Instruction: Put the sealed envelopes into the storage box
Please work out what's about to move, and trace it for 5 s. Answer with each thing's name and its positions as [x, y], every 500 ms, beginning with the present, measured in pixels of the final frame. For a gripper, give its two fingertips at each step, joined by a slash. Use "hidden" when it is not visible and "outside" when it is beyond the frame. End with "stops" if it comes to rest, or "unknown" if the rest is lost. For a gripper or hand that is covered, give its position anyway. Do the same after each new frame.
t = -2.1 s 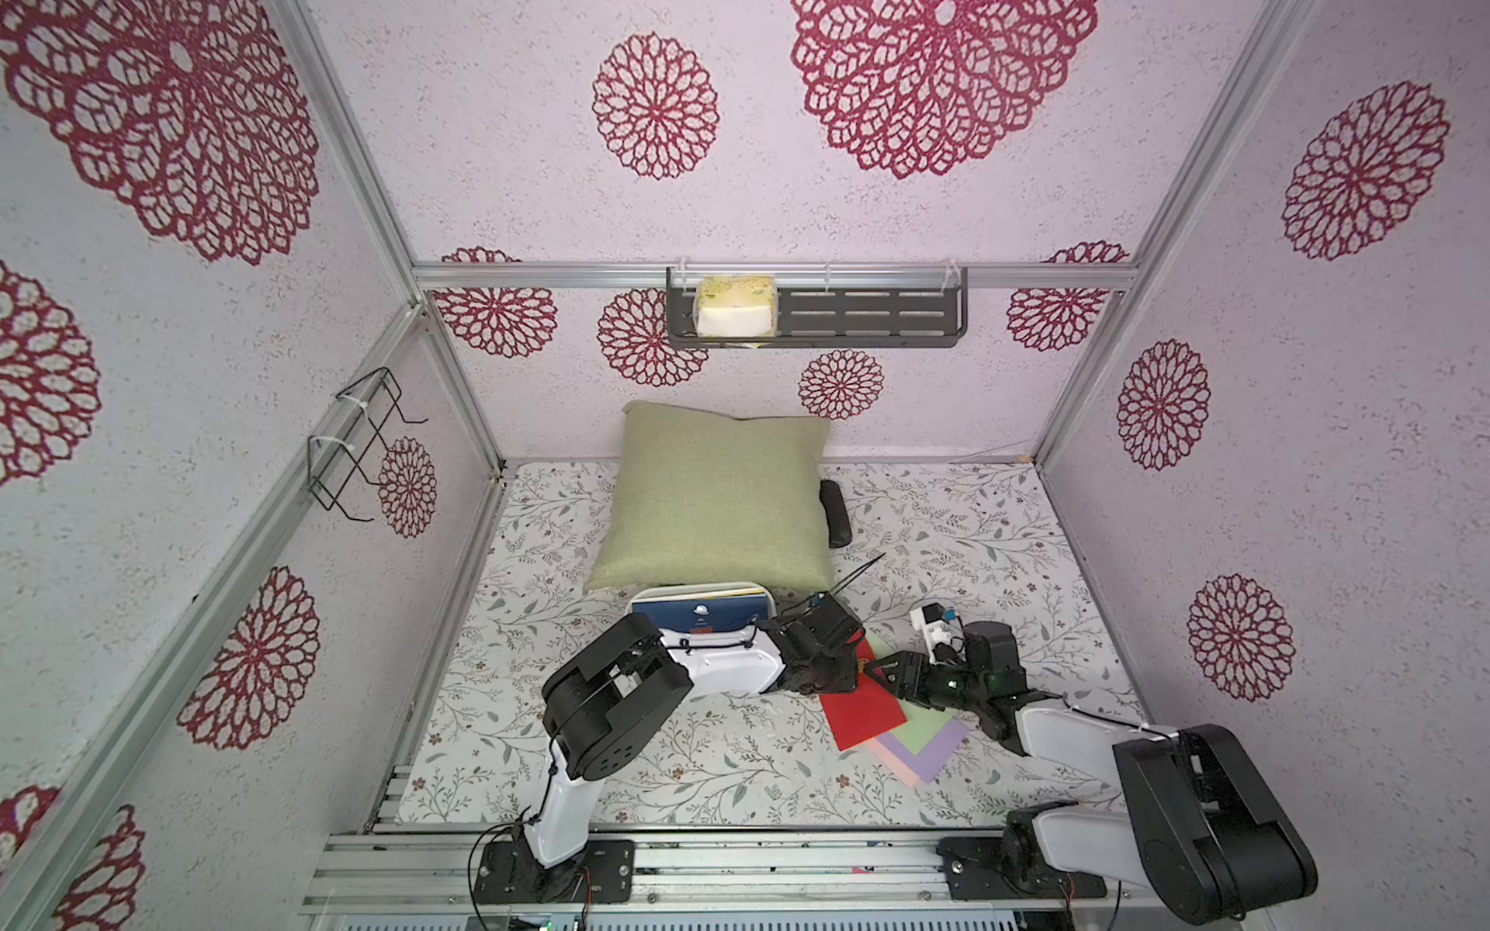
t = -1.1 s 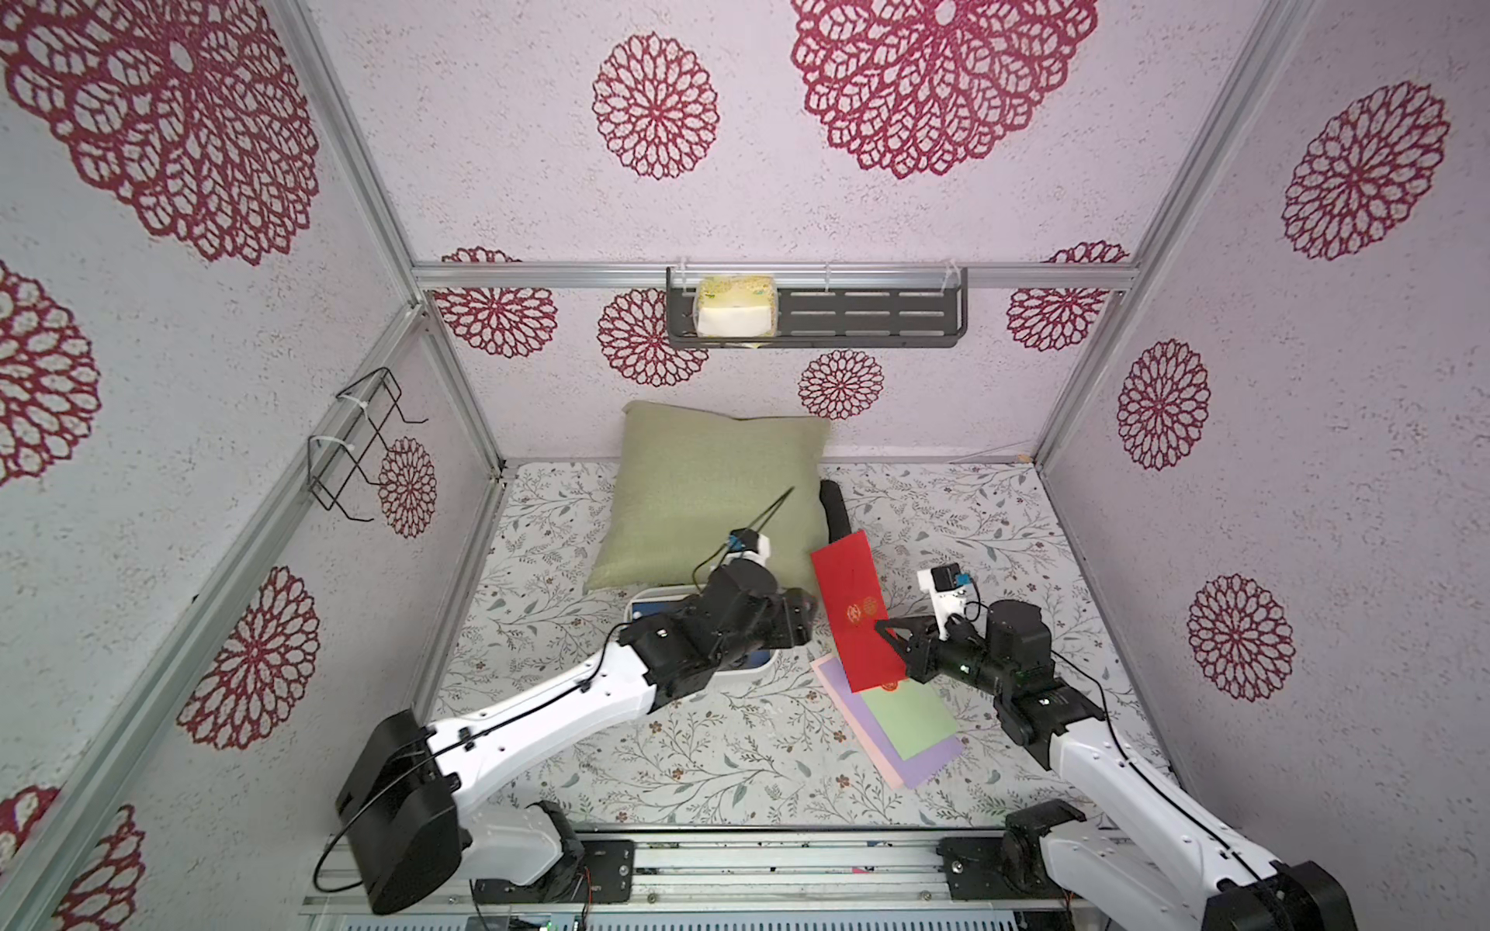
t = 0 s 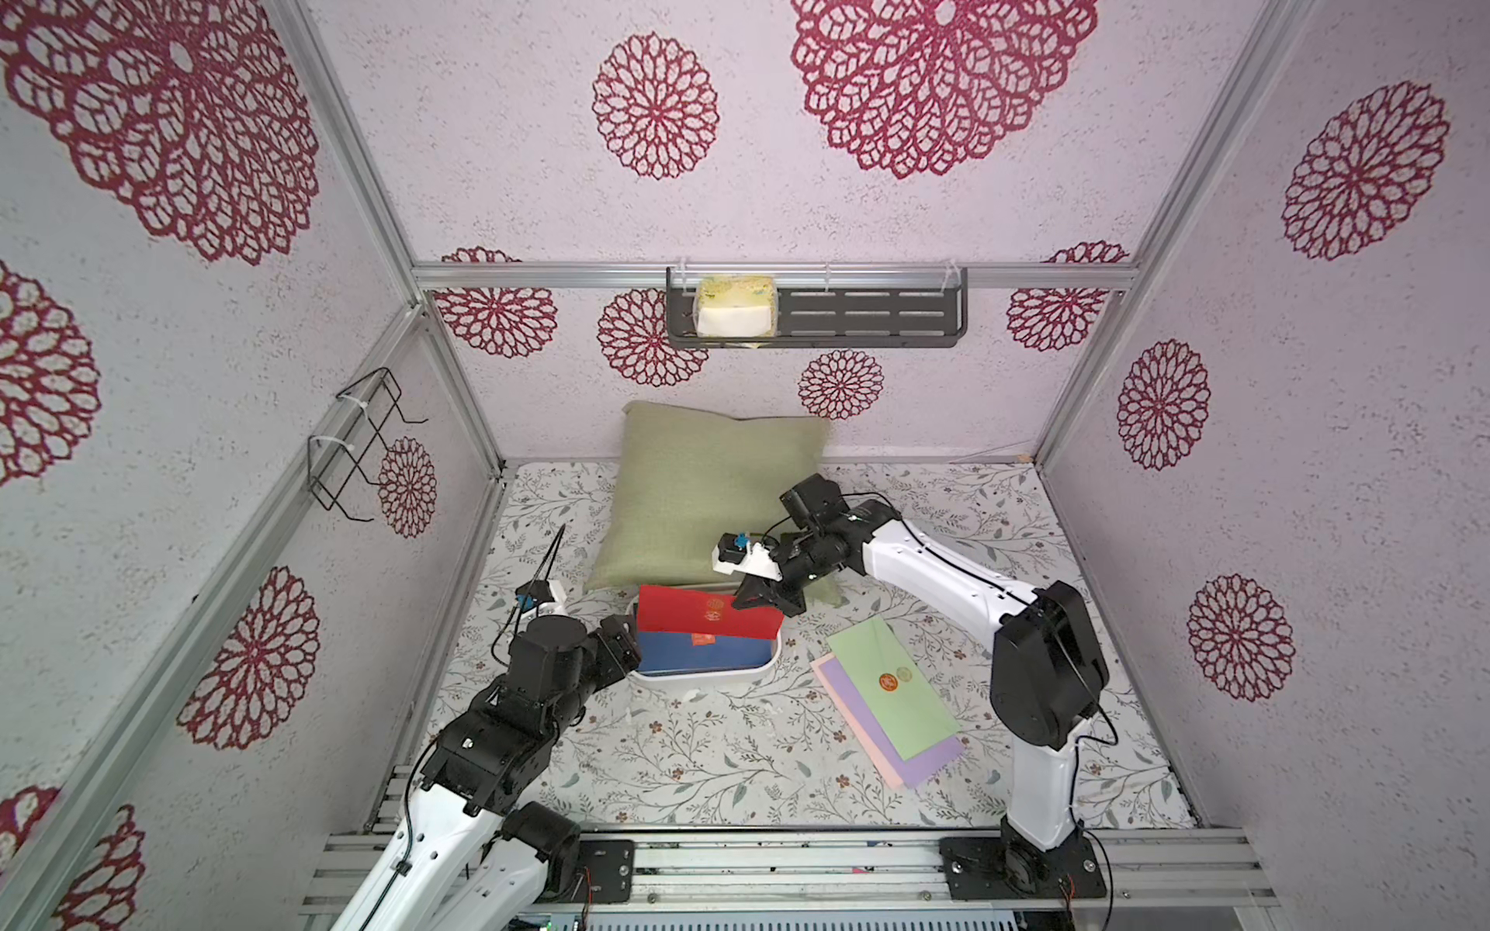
light green envelope: [892, 687] [892, 687] [892, 687] [892, 687] [892, 687] [892, 687] [892, 686] [892, 682] [892, 684] [895, 671] [876, 622]
robot's left gripper: [588, 644]/[634, 621] [582, 651]/[629, 627] [609, 649]/[654, 629] [741, 644]/[782, 639] [859, 682]/[883, 682] [860, 695]/[879, 695] [860, 696]/[877, 695] [859, 694]/[876, 694] [859, 694]/[876, 694] [856, 691]/[878, 691] [817, 612]/[860, 613]
robot's right gripper: [735, 605]/[735, 603] [730, 623]/[729, 617] [745, 601]/[754, 579] [885, 618]/[907, 618] [908, 658]/[929, 665] [902, 661]/[923, 668] [900, 660]/[919, 666] [901, 656]/[917, 661] [904, 666]/[914, 670] [905, 680]/[906, 681] [898, 622]/[900, 621]

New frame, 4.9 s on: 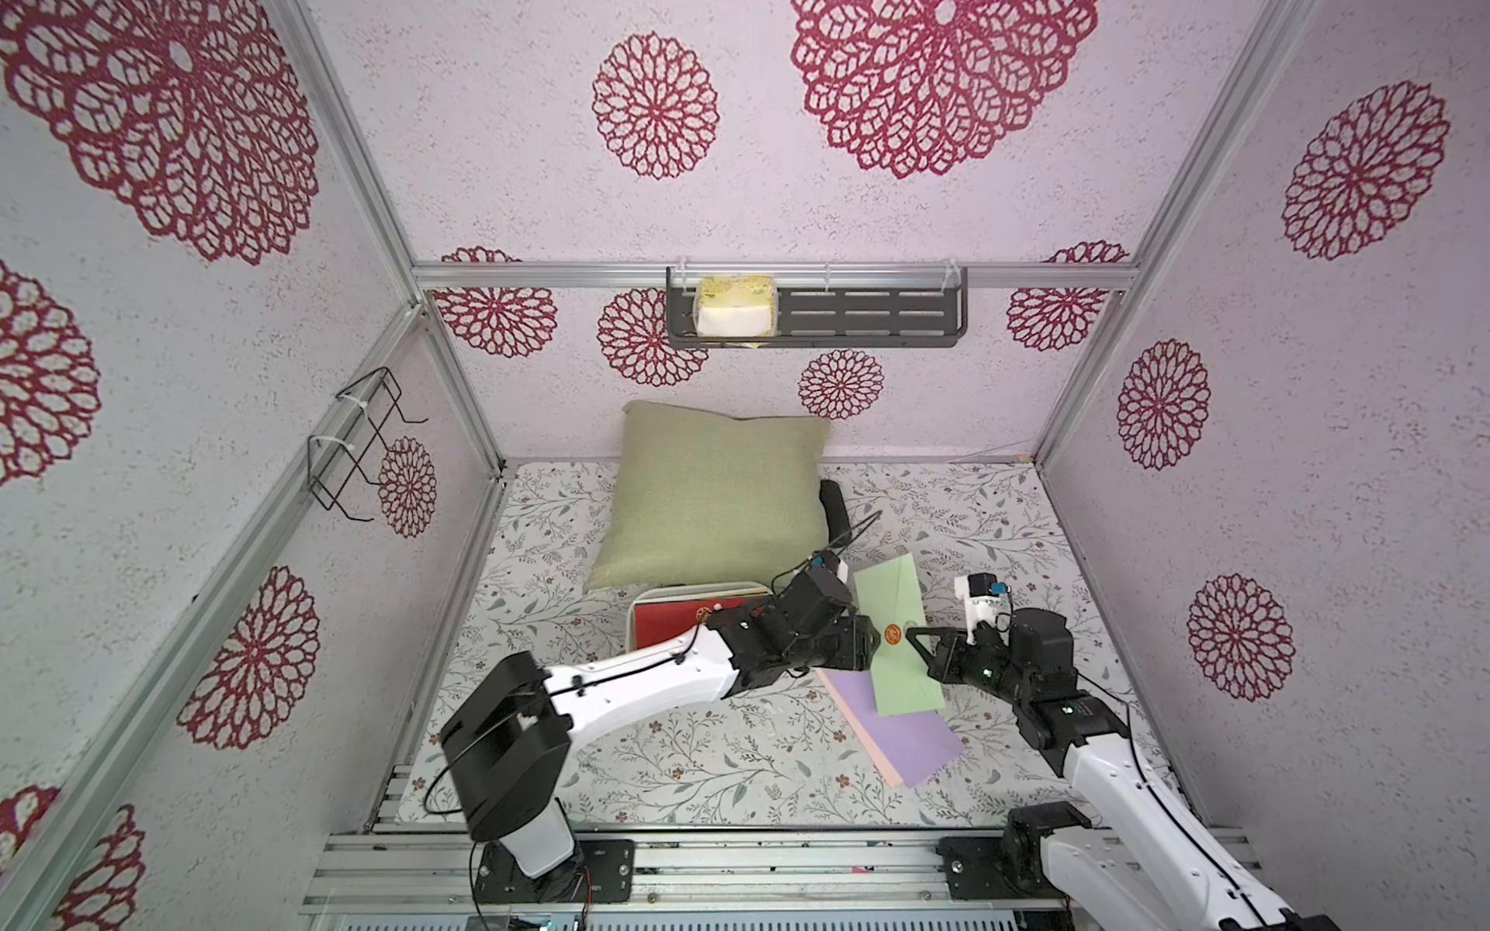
light green envelope: [896, 633] [796, 577] [703, 591] [703, 631] stops
robot's left gripper: [839, 637]/[877, 639] [652, 611]/[693, 594] [593, 635]/[634, 610] [581, 651]/[624, 626] [586, 652]/[629, 626] [624, 649]/[664, 630] [749, 676]/[783, 672] [865, 699]/[889, 700] [840, 679]/[864, 678] [828, 637]/[856, 636] [833, 685]/[858, 686]
robot's right gripper: [908, 634]/[909, 634] [811, 579]/[812, 577] [717, 586]/[717, 584] [708, 621]/[708, 619] [705, 630]/[704, 614] [712, 597]/[718, 580] [863, 610]/[878, 606] [900, 675]/[918, 679] stops

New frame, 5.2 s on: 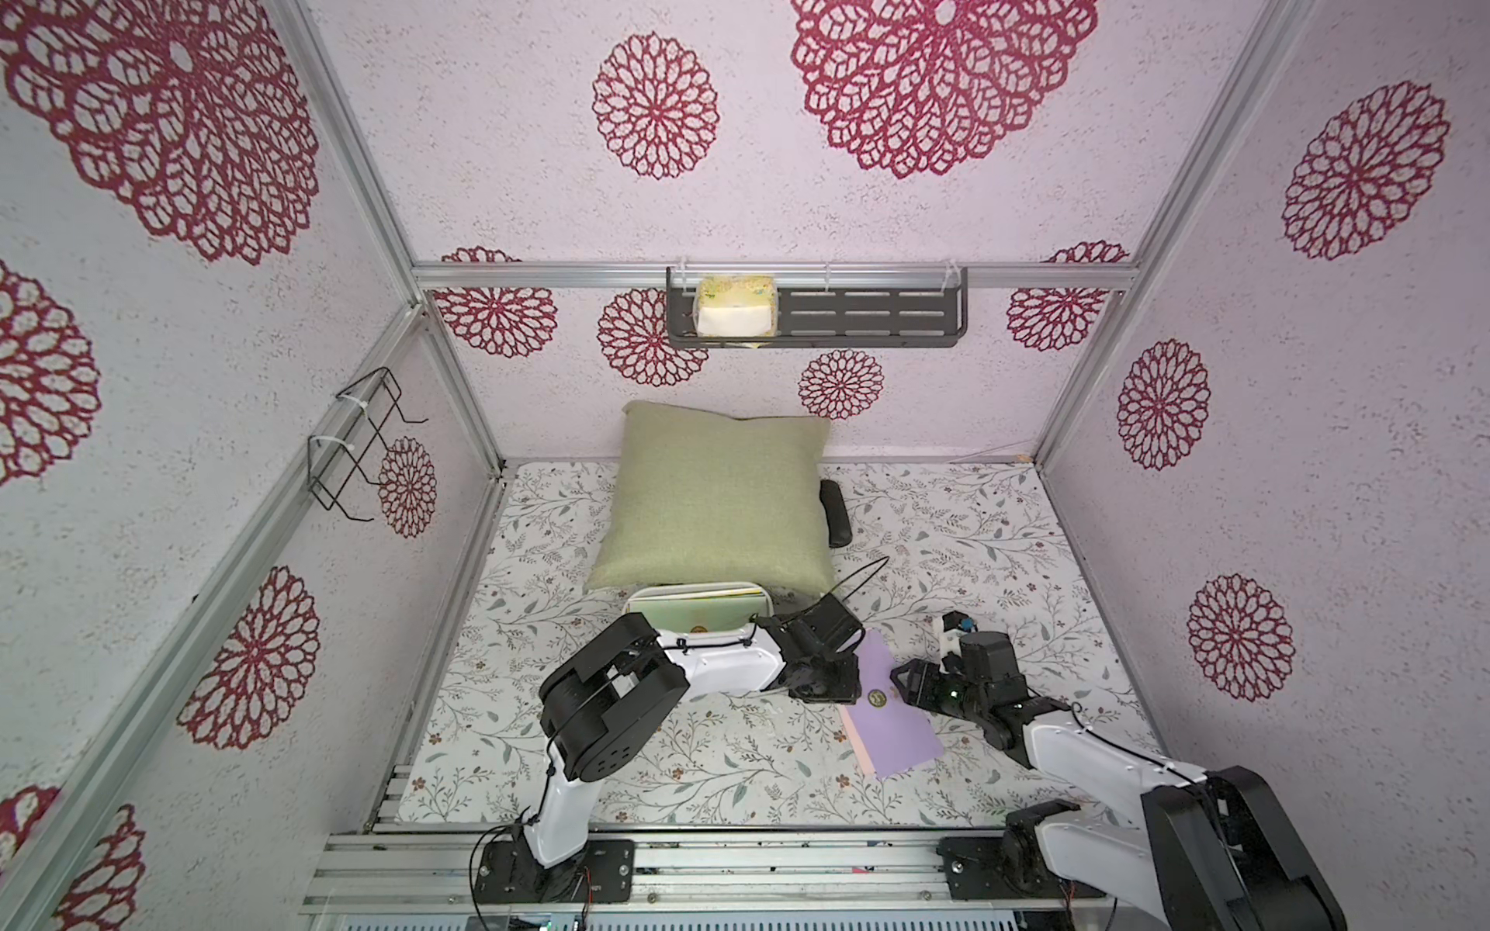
purple envelope: [882, 701] [882, 699] [882, 697] [881, 684] [852, 627] [745, 588] [699, 612] [701, 634] stops
robot's left gripper: [839, 694]/[861, 694] [839, 694]/[859, 694] [843, 692]/[862, 691] [835, 687]/[865, 687] [737, 631]/[778, 624] [618, 648]/[657, 626] [586, 670]/[625, 645] [583, 675]/[623, 649] [600, 672]/[640, 649] [728, 659]/[764, 654] [849, 697]/[867, 698]
robot's right gripper: [892, 676]/[914, 683] [884, 677]/[904, 684] [883, 676]/[901, 682] [887, 680]/[888, 681] [865, 609]/[867, 609] [739, 581]/[740, 579] [695, 607]/[695, 605] [694, 630]/[694, 627] [692, 616]/[694, 593] [837, 586]/[858, 576] [893, 675]/[914, 679]

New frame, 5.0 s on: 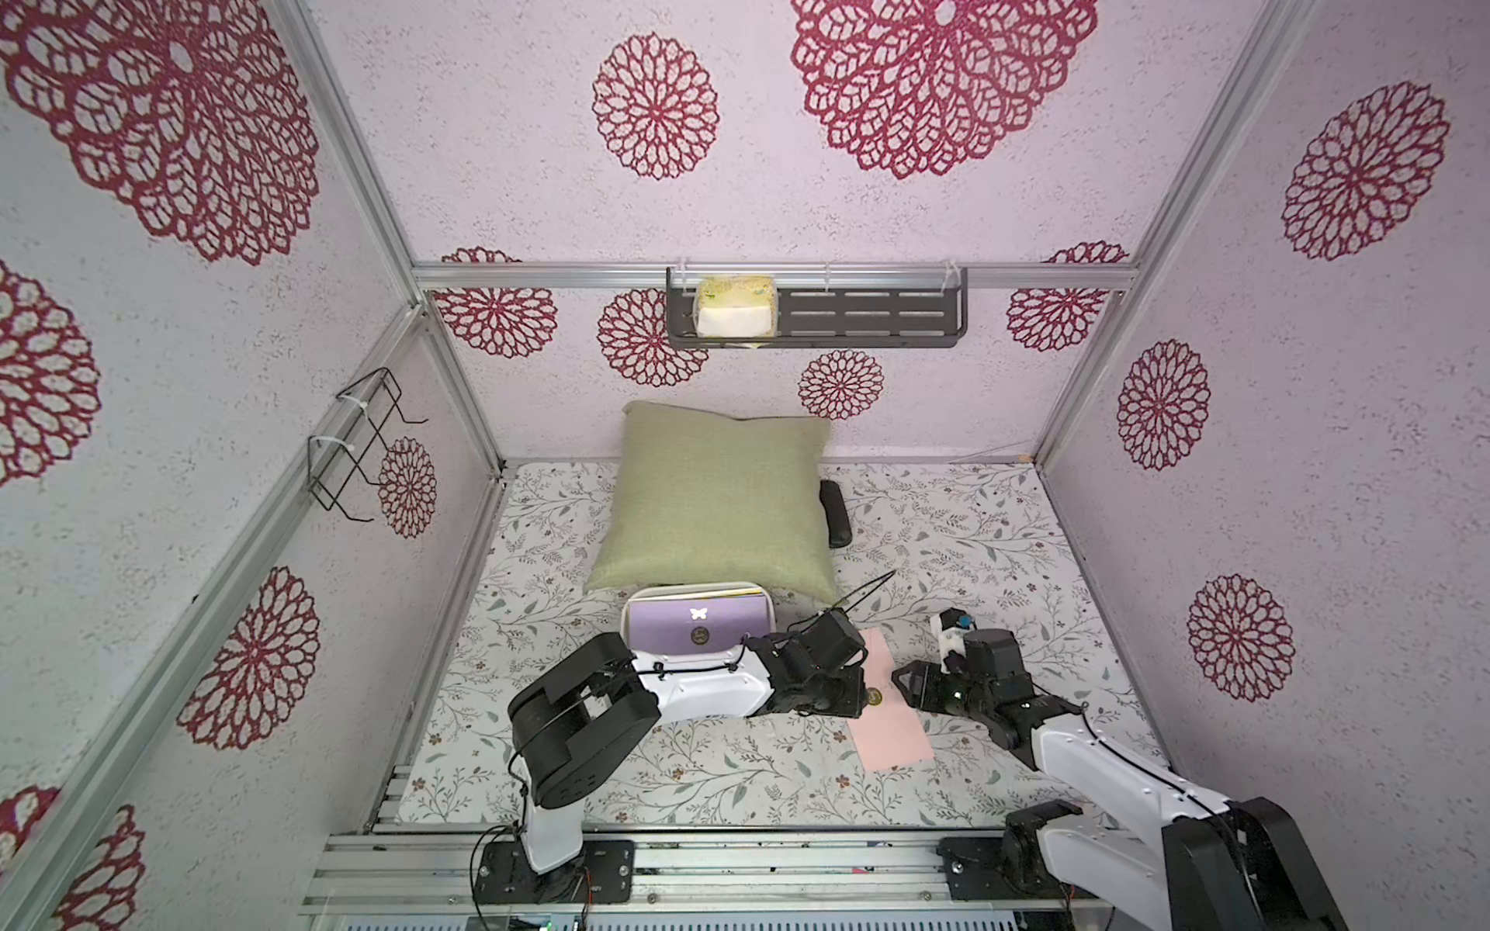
robot's left gripper: [849, 697]/[867, 698] [843, 707]/[855, 708] [844, 707]/[846, 707] [839, 704]/[848, 704] [837, 688]/[853, 689] [833, 700]/[845, 700] [828, 701]/[841, 701] [831, 701]/[838, 701] [832, 701]/[838, 701] [822, 689]/[840, 689] [812, 700]/[825, 700]
robot's right gripper: [893, 676]/[914, 680] [887, 685]/[907, 689] [877, 678]/[895, 683] [879, 673]/[897, 679] [884, 678]/[904, 684] [884, 680]/[904, 686] stops

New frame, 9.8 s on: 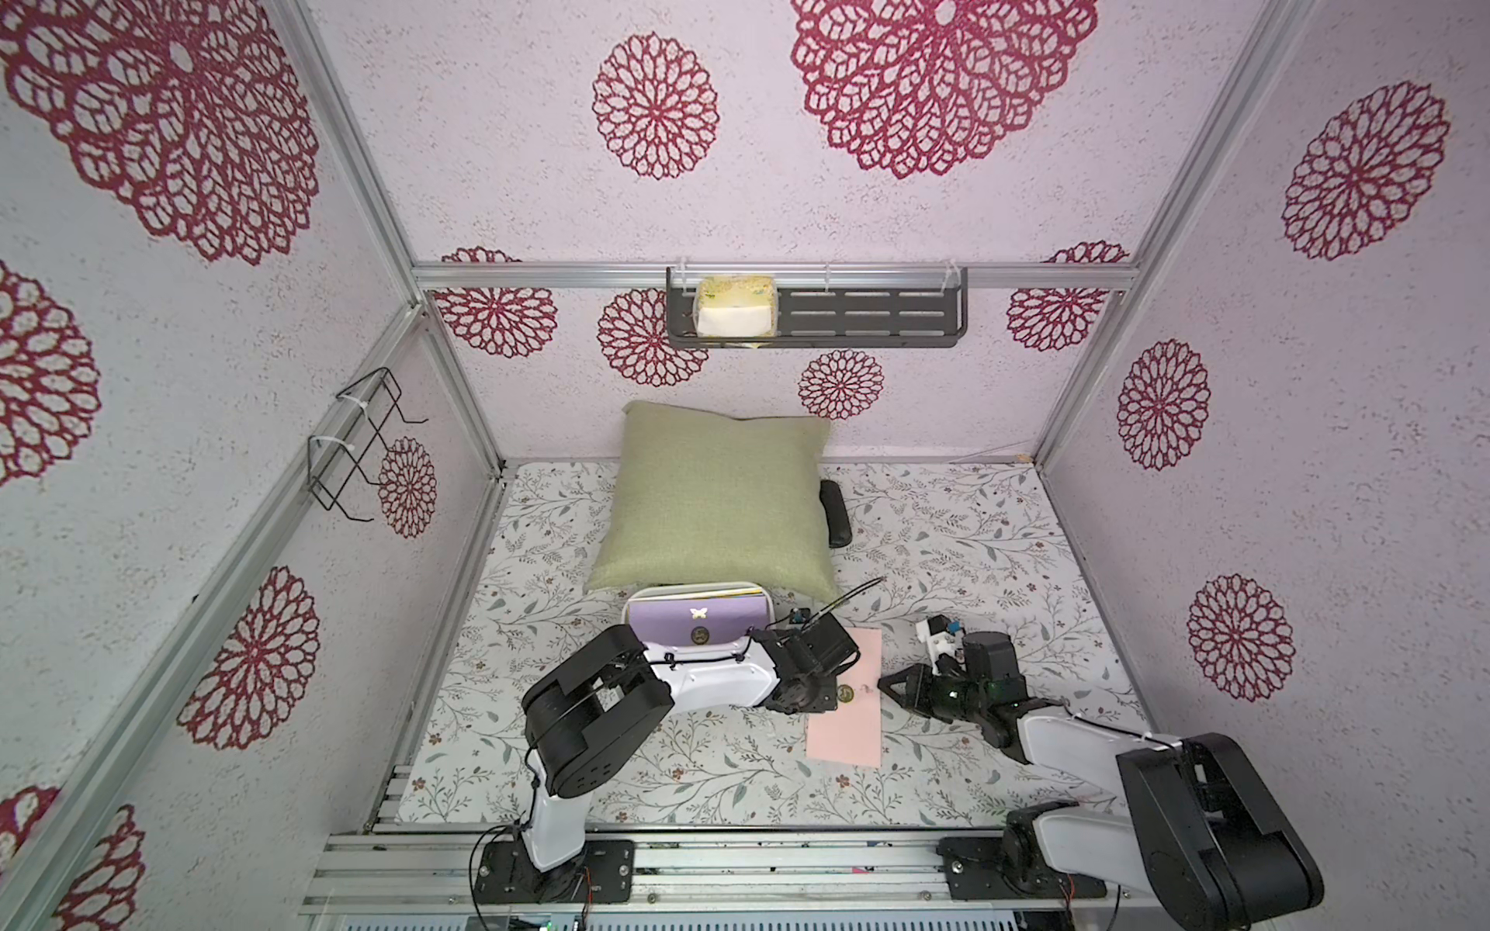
pink envelope: [845, 694] [861, 691] [862, 691] [865, 683] [854, 596] [739, 590] [702, 616] [699, 637] stops
robot's left gripper: [811, 698]/[821, 698] [825, 698]/[834, 697] [827, 698]/[832, 698] [830, 697]/[838, 696] [769, 647]/[814, 646] [582, 651]/[623, 623] [555, 675]/[593, 641] [556, 679]/[595, 646] [543, 662]/[592, 627] [512, 628]/[576, 605] [505, 599]/[564, 582]
robot's right gripper: [879, 685]/[879, 685] [882, 685]/[899, 691] [878, 676]/[895, 683] [878, 682]/[880, 684] [863, 592]/[864, 592] [734, 582]/[734, 580] [699, 614]/[698, 612] [699, 631]/[698, 623] [700, 603]/[709, 567] [920, 614]/[980, 606] [972, 605]/[1032, 616]

